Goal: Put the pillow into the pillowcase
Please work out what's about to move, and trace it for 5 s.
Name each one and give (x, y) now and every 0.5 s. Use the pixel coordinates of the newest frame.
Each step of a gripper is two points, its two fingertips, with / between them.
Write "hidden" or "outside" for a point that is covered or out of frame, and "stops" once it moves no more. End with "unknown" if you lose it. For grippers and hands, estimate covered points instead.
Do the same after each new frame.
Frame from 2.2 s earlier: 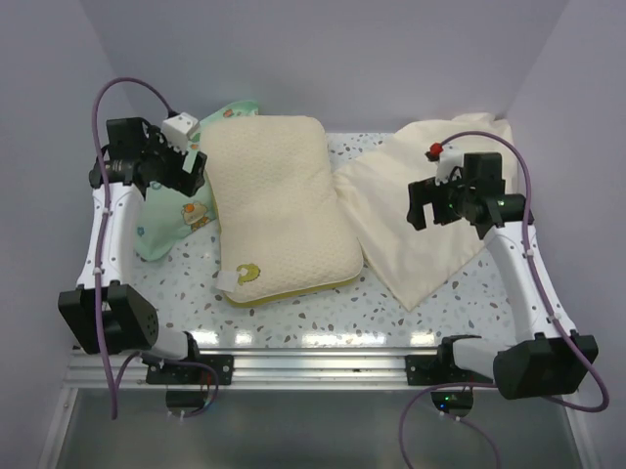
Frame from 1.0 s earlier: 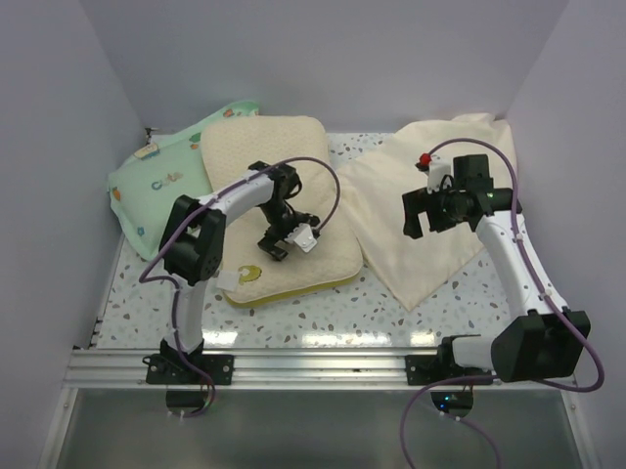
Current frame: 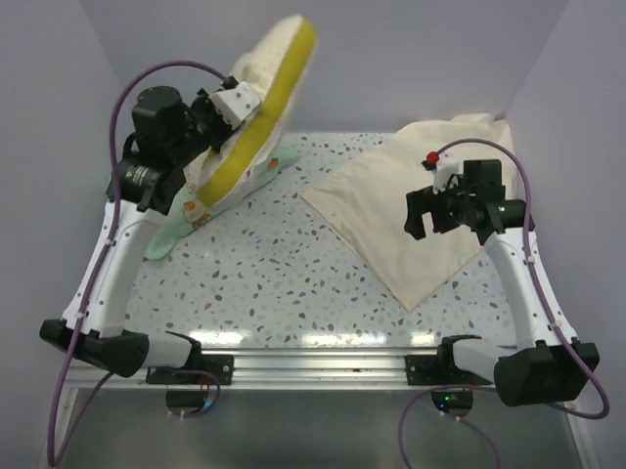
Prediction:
cream quilted pillow with yellow edge: (249, 119) (145, 122) (193, 242) (202, 256) (209, 260) (232, 261) (263, 262) (275, 250) (281, 241) stops
robot's left gripper: (233, 106)/(233, 107) (164, 94)/(164, 95) (241, 252)/(241, 253) (260, 255)/(260, 256) (261, 257)/(261, 258) (276, 270)/(276, 270) (308, 254)/(309, 255) (317, 215)/(318, 215) (316, 212)/(316, 212) (320, 207)/(327, 210) (310, 219)/(324, 250)
robot's right gripper: (406, 227)/(437, 214) (402, 226)/(432, 214) (404, 228)/(418, 222) (360, 249)/(377, 239) (359, 244)/(361, 243) (354, 217)/(355, 217) (353, 218)/(353, 218) (354, 229)/(354, 228) (354, 224)/(354, 224) (340, 217)/(340, 217) (344, 219)/(344, 219)

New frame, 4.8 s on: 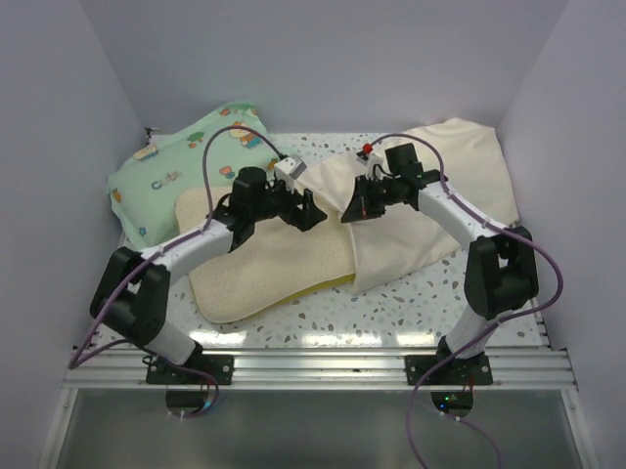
cream quilted pillow with yellow edge: (285, 242) (288, 242) (296, 241) (301, 240) (310, 249) (310, 255) stops
robot's left gripper: (308, 202)/(327, 217) (305, 256)/(312, 289) (323, 252)/(324, 252) (339, 244)/(339, 244) (357, 256)/(357, 256) (313, 216)/(324, 251) (245, 200)/(266, 222) (233, 203)/(255, 223) (240, 212)/(260, 231) stops
robot's right gripper: (342, 220)/(343, 220) (344, 219)/(344, 219) (340, 217)/(340, 217) (332, 208)/(332, 208) (324, 213)/(324, 213) (339, 227)/(340, 227) (320, 178)/(344, 168) (294, 201)/(314, 188) (293, 191)/(311, 179) (288, 199)/(306, 186) (299, 197)/(302, 195)

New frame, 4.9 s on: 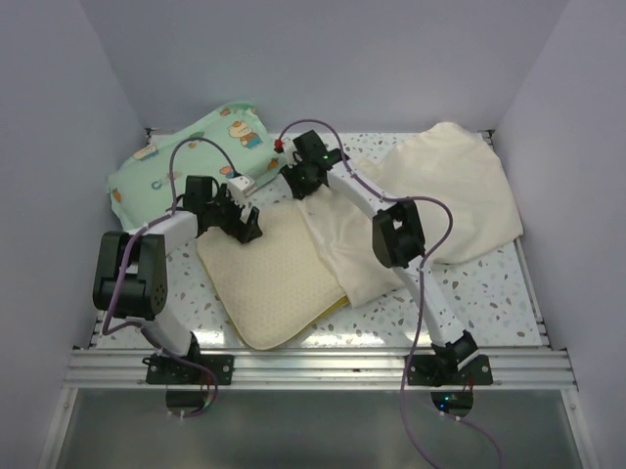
cream quilted pillow with yellow edge: (309, 256) (312, 250) (315, 243) (322, 242) (322, 242) (322, 241) (332, 212) (335, 205) (340, 192) (346, 190) (347, 215)
plain cream pillowcase: (413, 211) (412, 210) (392, 203) (377, 193) (375, 193) (375, 193) (380, 181) (381, 179) (384, 174) (389, 176) (386, 185)
robot's left gripper: (242, 216)/(261, 233) (264, 224)/(264, 224) (279, 197)/(279, 197) (255, 212)/(273, 214) (299, 250)/(307, 285) (329, 304)/(331, 334) (340, 278)/(340, 278) (341, 277)/(342, 278) (341, 240)/(341, 240) (366, 214)/(367, 215) (297, 229)/(311, 257)
robot's right gripper: (295, 197)/(303, 190) (289, 192)/(289, 192) (262, 178)/(262, 178) (261, 183)/(282, 179) (379, 224)/(406, 227) (394, 263)/(419, 271) (393, 260)/(416, 264) (391, 244)/(396, 246) (371, 238)/(371, 238) (364, 237)/(364, 237) (370, 270)/(382, 267)

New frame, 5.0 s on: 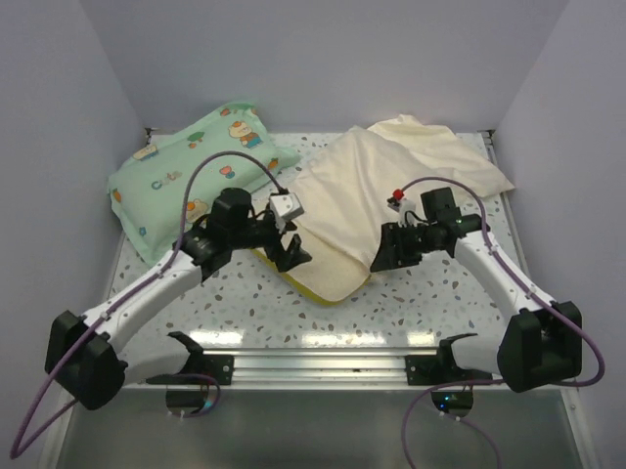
cream quilted pillow with yellow edge: (347, 216) (344, 218) (344, 218) (344, 218) (350, 214) (356, 213) (355, 204) (349, 204) stops
plain cream pillowcase: (386, 186) (384, 190) (384, 190) (384, 190) (378, 190) (373, 189) (366, 186) (358, 187) (354, 189) stops
robot's left gripper: (297, 229)/(311, 257) (230, 220)/(255, 232) (243, 227)/(265, 233) (249, 232)/(266, 234) (273, 219)/(273, 219) (291, 215)/(291, 215) (288, 201)/(288, 201) (272, 218)/(272, 205) (220, 201)/(238, 213) (318, 271)/(310, 306) (350, 269)/(341, 303)
robot's right gripper: (370, 270)/(382, 267) (342, 210)/(361, 199) (275, 190)/(294, 177) (277, 198)/(278, 197) (266, 183)/(266, 183) (259, 187)/(260, 187) (244, 206)/(244, 206) (260, 196)/(261, 196) (264, 194)/(285, 192) (390, 247)/(406, 251) (381, 259)/(394, 265)

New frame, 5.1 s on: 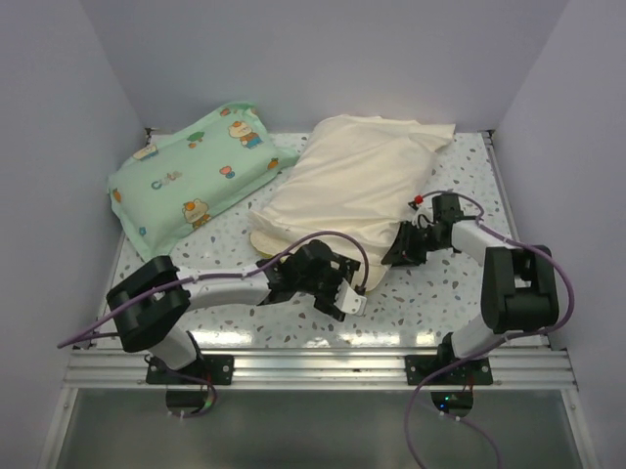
cream quilted pillow with yellow edge: (345, 205) (347, 200) (351, 191) (364, 169) (356, 179) (355, 188) (350, 198) (351, 198) (357, 195) (375, 187) (380, 188)
plain cream pillowcase: (353, 190) (354, 189) (357, 181) (369, 165) (363, 174) (362, 183) (357, 193) (357, 193) (362, 192) (380, 185) (384, 186)
robot's left gripper: (356, 269)/(346, 302) (356, 272)/(356, 274) (352, 260)/(352, 261) (370, 176)/(370, 176) (341, 192)/(354, 208) (269, 209)/(283, 231) (235, 220)/(253, 228) (252, 203)/(263, 209) (256, 207)/(256, 207) (237, 221)/(237, 221) (244, 201)/(257, 220)
robot's right gripper: (383, 262)/(387, 264) (389, 260)/(389, 260) (386, 262)/(386, 262) (370, 211)/(370, 211) (369, 206)/(369, 206) (379, 245)/(379, 246) (343, 215)/(365, 200) (280, 257)/(290, 225) (292, 231)/(293, 225) (318, 204)/(319, 203) (330, 221)/(330, 220)

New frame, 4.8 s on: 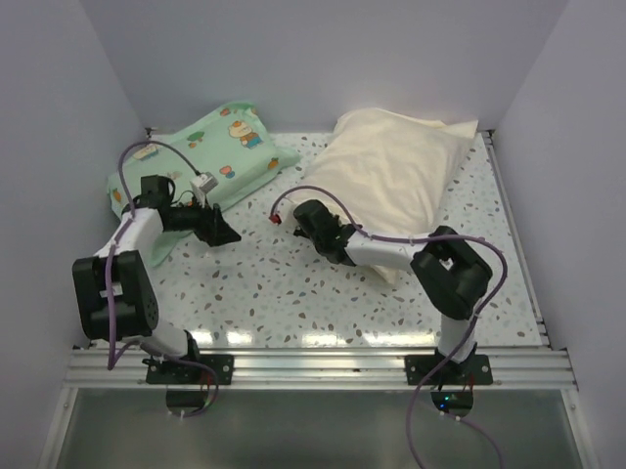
cream quilted pillow with yellow edge: (379, 188) (384, 190) (382, 190) (370, 192) (365, 193) (366, 188) (373, 171) (369, 192) (369, 193) (370, 192) (368, 187)
plain cream pillowcase: (382, 186) (387, 188) (384, 188) (372, 192) (367, 193) (368, 188) (375, 171) (370, 192) stops
robot's left gripper: (231, 226)/(242, 237) (286, 200)/(292, 221) (280, 226)/(280, 226) (255, 218)/(261, 236) (333, 227)/(332, 263) (371, 256)/(371, 258) (385, 182)/(386, 190) (310, 221)/(321, 249) (246, 227)/(266, 248) (259, 242)/(275, 263) (284, 253)/(284, 254)
robot's right gripper: (323, 217)/(323, 216) (334, 228)/(334, 227) (335, 226)/(335, 225) (319, 236)/(335, 212) (391, 228)/(420, 214) (450, 211)/(479, 217) (433, 227)/(453, 225) (440, 274)/(460, 264) (414, 299)/(431, 278) (420, 275)/(421, 275) (422, 263)/(423, 262)

